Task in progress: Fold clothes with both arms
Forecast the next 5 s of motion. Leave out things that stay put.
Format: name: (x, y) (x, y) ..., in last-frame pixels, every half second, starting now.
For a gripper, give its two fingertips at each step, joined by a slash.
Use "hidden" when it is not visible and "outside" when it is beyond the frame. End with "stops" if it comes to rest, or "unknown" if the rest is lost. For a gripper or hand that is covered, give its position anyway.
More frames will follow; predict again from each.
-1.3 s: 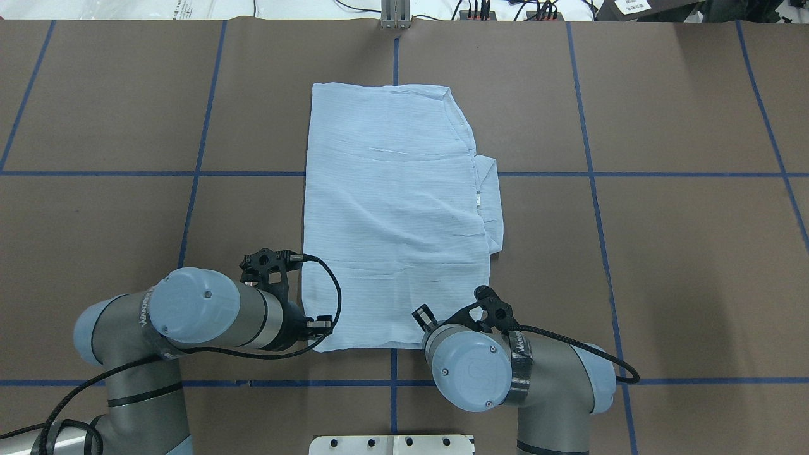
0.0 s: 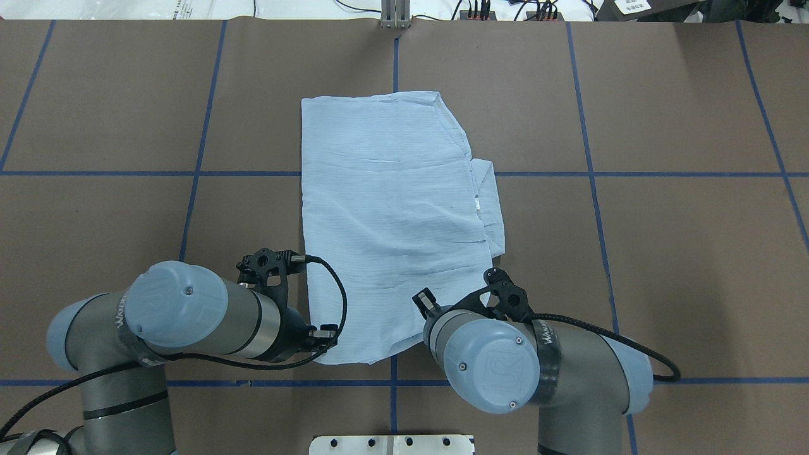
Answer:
light blue shirt: (394, 227) (392, 268) (389, 258) (388, 245) (387, 232) (386, 221) (386, 218) stops
robot's left gripper: (324, 345)/(324, 345) (315, 374)/(316, 374) (314, 331)/(315, 331) (314, 232)/(315, 232) (316, 190)/(317, 190) (311, 164)/(312, 164) (306, 164)/(307, 164) (297, 160)/(321, 159) (281, 160)/(325, 159) (279, 174)/(322, 175) (226, 157)/(271, 167)
robot's right gripper: (434, 322)/(435, 323) (447, 353)/(448, 353) (444, 321)/(445, 322) (423, 229)/(424, 229) (411, 183)/(412, 183) (417, 164)/(418, 164) (417, 165)/(418, 165) (408, 152)/(426, 162) (408, 147)/(450, 164) (423, 155)/(467, 166) (515, 128)/(563, 125)

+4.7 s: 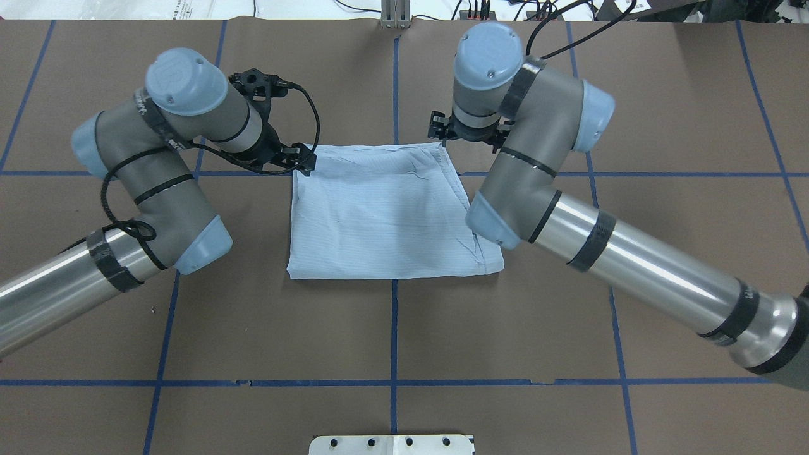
robot's left gripper: (263, 167)/(306, 171) (171, 142)/(220, 159) outside/(23, 134) outside outside outside outside outside outside stops
robot's right gripper: (450, 142)/(495, 148) (598, 125)/(647, 115) (788, 161)/outside outside outside outside outside outside stops

